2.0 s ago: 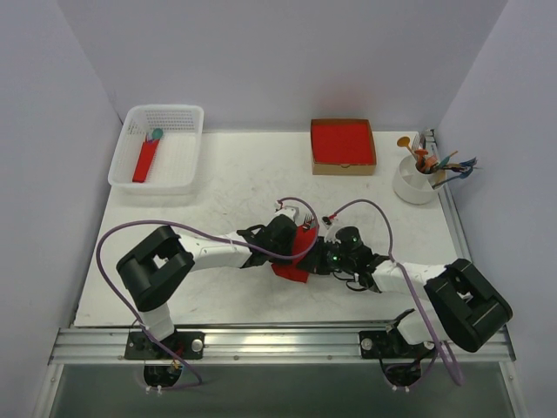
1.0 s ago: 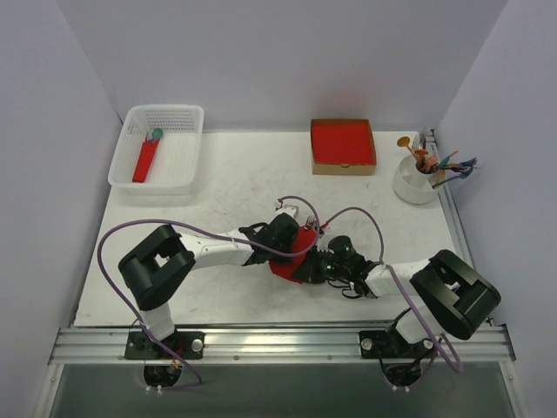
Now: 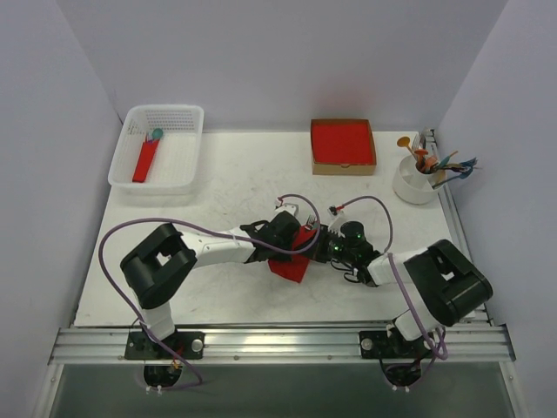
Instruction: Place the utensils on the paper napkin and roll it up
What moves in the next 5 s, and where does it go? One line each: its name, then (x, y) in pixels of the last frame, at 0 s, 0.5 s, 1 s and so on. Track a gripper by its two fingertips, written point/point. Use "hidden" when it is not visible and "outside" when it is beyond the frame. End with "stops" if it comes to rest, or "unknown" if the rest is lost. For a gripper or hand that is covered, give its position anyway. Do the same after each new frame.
left gripper: (291, 256)/(296, 245) (289, 255)/(294, 243) (288, 253)/(293, 242) (285, 248)/(289, 241) (290, 247)/(294, 241) (301, 249)/(304, 243) (307, 252)/(310, 244) (305, 252)/(309, 244) (298, 248)/(301, 241) stops
right gripper: (305, 254)/(314, 234) (298, 255)/(308, 242) (293, 256)/(303, 249) (293, 255)/(299, 251) (292, 256)/(298, 252) (296, 256)/(302, 251) (300, 256)/(305, 251) (301, 256)/(306, 250) (300, 255)/(305, 249) (301, 253)/(308, 248) (306, 253)/(317, 247)

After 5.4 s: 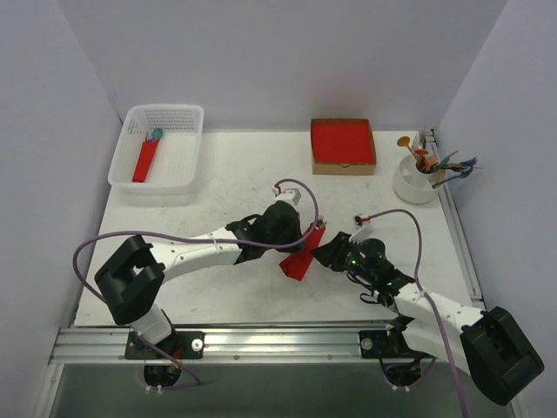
left gripper: (297, 249)/(300, 242) (304, 255)/(308, 246) (311, 262)/(314, 252) (317, 269)/(320, 259) (317, 269)/(321, 259) (318, 269)/(322, 259) (320, 269)/(323, 259) (319, 270)/(322, 258) (302, 272)/(305, 254) (294, 279)/(297, 259) (295, 282)/(299, 264)
right gripper: (311, 253)/(324, 246) (319, 260)/(325, 256) (326, 253)/(334, 248) (334, 247)/(343, 240) (326, 246)/(337, 235) (322, 247)/(334, 235) (321, 249)/(331, 240) (320, 251)/(327, 245) (320, 252)/(324, 248) stops

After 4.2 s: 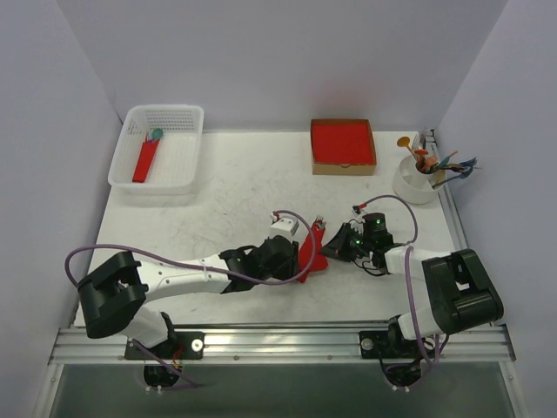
left gripper: (295, 273)/(297, 253) (292, 284)/(297, 264) (296, 281)/(300, 264) (300, 278)/(304, 265) (304, 277)/(307, 266) (306, 279)/(309, 268) (304, 280)/(307, 268) (302, 281)/(305, 268) (300, 281)/(303, 268) (290, 274)/(295, 255) (295, 276)/(300, 256)
right gripper: (319, 253)/(323, 249) (319, 253)/(323, 249) (320, 253)/(324, 248) (320, 253)/(326, 247) (320, 253)/(328, 244) (318, 250)/(331, 238) (318, 252)/(330, 242) (319, 255)/(329, 246) (320, 258)/(328, 250) stops

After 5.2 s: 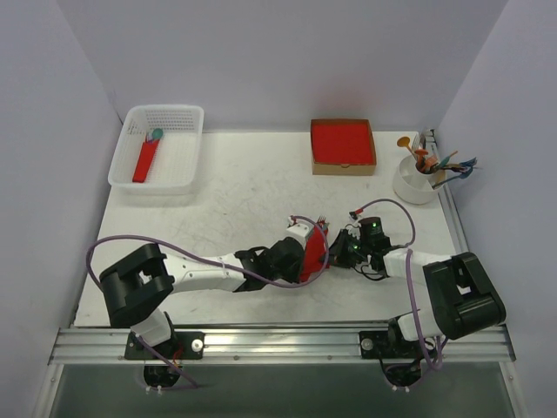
left gripper: (298, 279)/(304, 258) (296, 284)/(301, 264) (293, 277)/(298, 256) (299, 263)/(306, 243) (306, 256)/(314, 237) (314, 257)/(320, 239) stops
right gripper: (323, 259)/(327, 253) (322, 259)/(326, 253) (321, 259)/(326, 254) (323, 259)/(327, 254) (324, 258)/(329, 252) (325, 255)/(331, 245) (327, 250)/(331, 235) (327, 242)/(328, 228) (327, 237)/(325, 224) stops

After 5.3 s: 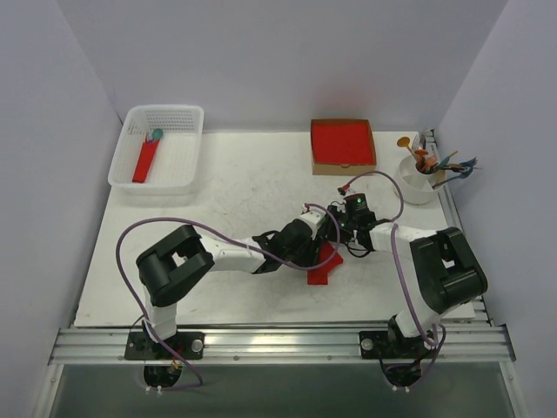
red paper napkin: (322, 258) (322, 258) (324, 260) (327, 264) (331, 263) (331, 250) (328, 234) (325, 222) (322, 219) stops
metal fork: (317, 248) (317, 249) (316, 251) (319, 255) (321, 255) (321, 242) (317, 227) (314, 213) (311, 209) (307, 210) (306, 207)
teal spoon: hidden hidden (320, 253) (322, 257) (325, 256) (325, 243) (322, 227) (318, 214) (315, 210) (312, 211) (311, 207)
left gripper: (314, 260)/(320, 240) (312, 259)/(317, 237) (300, 254)/(302, 224) (294, 262)/(296, 230) (295, 263)/(293, 232) (301, 251)/(290, 227) (307, 236)/(290, 222) (310, 219)/(293, 209) (311, 210)/(298, 199) (316, 207)/(303, 196) (318, 206)/(305, 197)
right gripper: (322, 238)/(324, 226) (321, 238)/(323, 229) (320, 239)/(322, 234) (321, 242)/(324, 238) (322, 241)/(325, 238) (319, 227)/(322, 223) (317, 211)/(320, 208) (314, 198)/(317, 194) (311, 193)/(313, 190) (307, 192)/(310, 189) (306, 191)/(309, 187)

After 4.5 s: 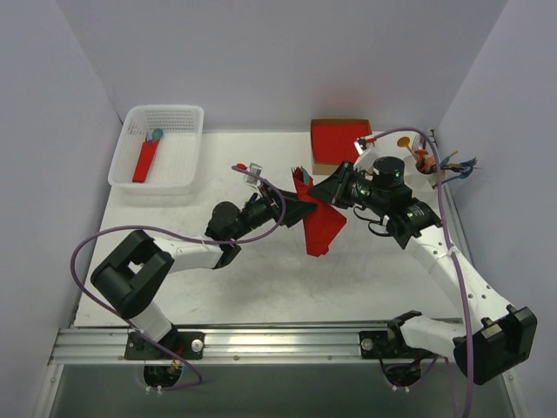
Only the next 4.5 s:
red paper napkin: (319, 219) (319, 217) (318, 217) (317, 216) (317, 215) (317, 216) (317, 217) (311, 216) stops
metal fork: (307, 210) (306, 206) (306, 207) (305, 207) (305, 207) (305, 208) (304, 209) (300, 208) (298, 208) (294, 208)
teal spoon: (312, 211) (311, 207) (310, 208) (310, 207) (309, 207) (309, 208) (308, 209) (304, 208) (302, 207) (299, 207)
left gripper: (317, 206)/(304, 196) (318, 206)/(305, 197) (317, 206)/(305, 196) (316, 204)/(305, 196) (315, 201)/(307, 196) (315, 201)/(310, 198) (315, 203)/(311, 200) (311, 201)/(307, 199) (309, 201)/(306, 199) (305, 202)/(302, 199)
right gripper: (307, 192)/(310, 189) (306, 191)/(309, 187) (306, 191)/(309, 187) (305, 190)/(308, 187) (305, 189)/(307, 185) (304, 190)/(308, 185) (304, 192)/(311, 185) (314, 200)/(320, 195) (319, 202)/(324, 198) (319, 202)/(331, 197)

